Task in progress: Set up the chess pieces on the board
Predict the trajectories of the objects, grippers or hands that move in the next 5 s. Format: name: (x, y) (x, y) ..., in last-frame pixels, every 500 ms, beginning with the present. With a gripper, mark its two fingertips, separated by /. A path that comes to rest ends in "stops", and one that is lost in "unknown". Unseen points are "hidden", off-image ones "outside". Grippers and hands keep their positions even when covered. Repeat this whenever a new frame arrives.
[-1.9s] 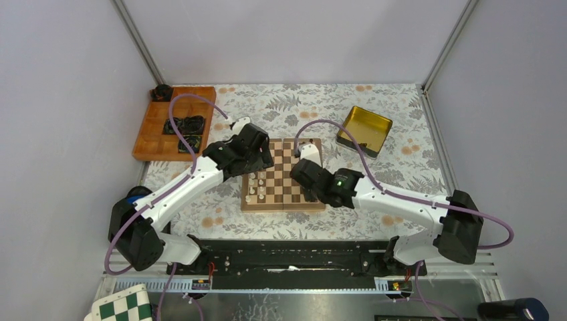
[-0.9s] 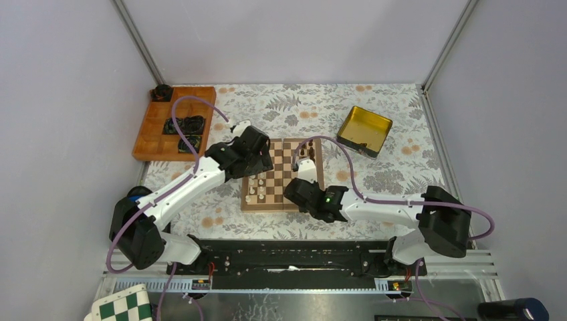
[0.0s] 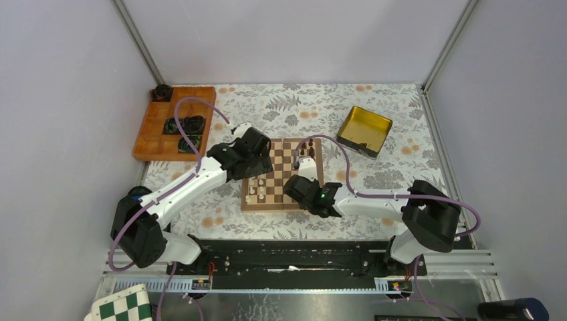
robot's right gripper: (305, 197)/(306, 196) (303, 197)/(307, 196) (300, 193)/(305, 191) (319, 153)/(325, 153) (344, 142)/(355, 141) (346, 135)/(359, 135) (344, 137)/(357, 136) (344, 132)/(357, 131) (340, 139)/(352, 138) (340, 143)/(350, 142) (344, 139)/(347, 139)

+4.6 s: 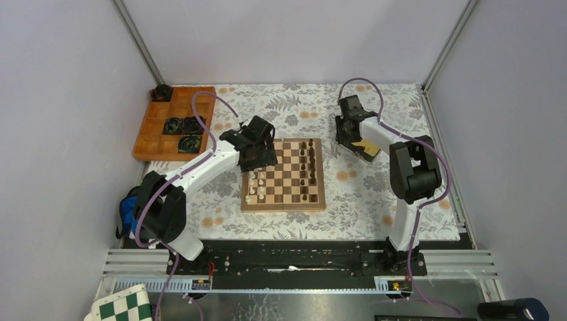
dark chess piece: (360, 148) (357, 149) (355, 150) (353, 152) (353, 152) (353, 153) (353, 153) (353, 153) (352, 153) hidden (310, 147)
robot's right gripper: (342, 142)/(349, 141) (344, 137)/(345, 137) (337, 135)/(348, 134) (344, 125)/(356, 125) (353, 149)/(361, 149) (350, 150)/(359, 150) (350, 151)/(359, 150) (351, 148)/(353, 148) (353, 148)/(353, 148) (355, 141)/(355, 141) (325, 144)/(326, 144)

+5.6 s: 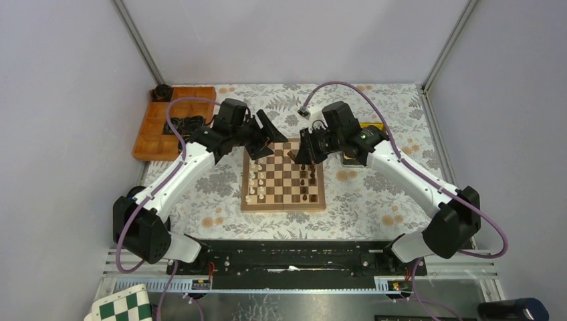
dark chess piece: (292, 156) (287, 154) (284, 153) (284, 153) (284, 151) (282, 142) (284, 137) stops
robot's left gripper: (273, 152)/(287, 140) (281, 152)/(289, 142) (282, 154)/(287, 147) (283, 153)/(285, 150) (283, 150)/(286, 148) (280, 141)/(280, 138) (283, 133)/(283, 129) stops
robot's right gripper: (296, 161)/(296, 161) (290, 160)/(290, 160) (287, 160)/(287, 159) (287, 160)/(287, 159) (285, 158)/(292, 154) (289, 154)/(296, 149) (290, 143)/(297, 139) (287, 140)/(293, 136) (285, 137)/(290, 135) stops

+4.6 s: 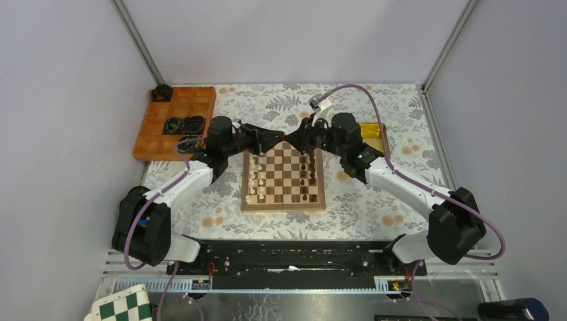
dark chess piece: (283, 137) (283, 137) (281, 135) (293, 143) (307, 162) (314, 182) (314, 187) stops
robot's left gripper: (283, 137)/(283, 133) (283, 137)/(283, 133) (284, 142)/(284, 130) (274, 139)/(278, 130) (251, 148)/(260, 140) (244, 146)/(253, 139) (241, 146)/(252, 139) (239, 149)/(250, 142) stops
robot's right gripper: (284, 137)/(287, 136) (284, 137)/(285, 136) (283, 135)/(284, 134) (289, 133)/(290, 132) (309, 164)/(311, 163) (315, 186)/(316, 186) stops

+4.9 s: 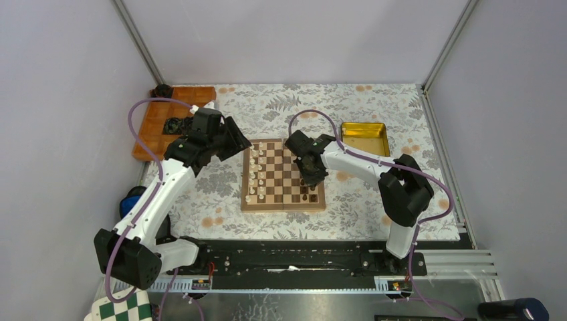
robot's left gripper: (238, 150)/(250, 143) (238, 150)/(250, 143) (237, 150)/(250, 143) (224, 142)/(247, 132) (211, 137)/(234, 127) stops
robot's right gripper: (313, 185)/(314, 185) (311, 187)/(316, 184) (307, 179)/(316, 176) (323, 132)/(344, 130) (354, 113)/(378, 116) (352, 131)/(372, 133) (350, 131)/(364, 132) (346, 134)/(365, 135) (351, 129)/(375, 132) stops

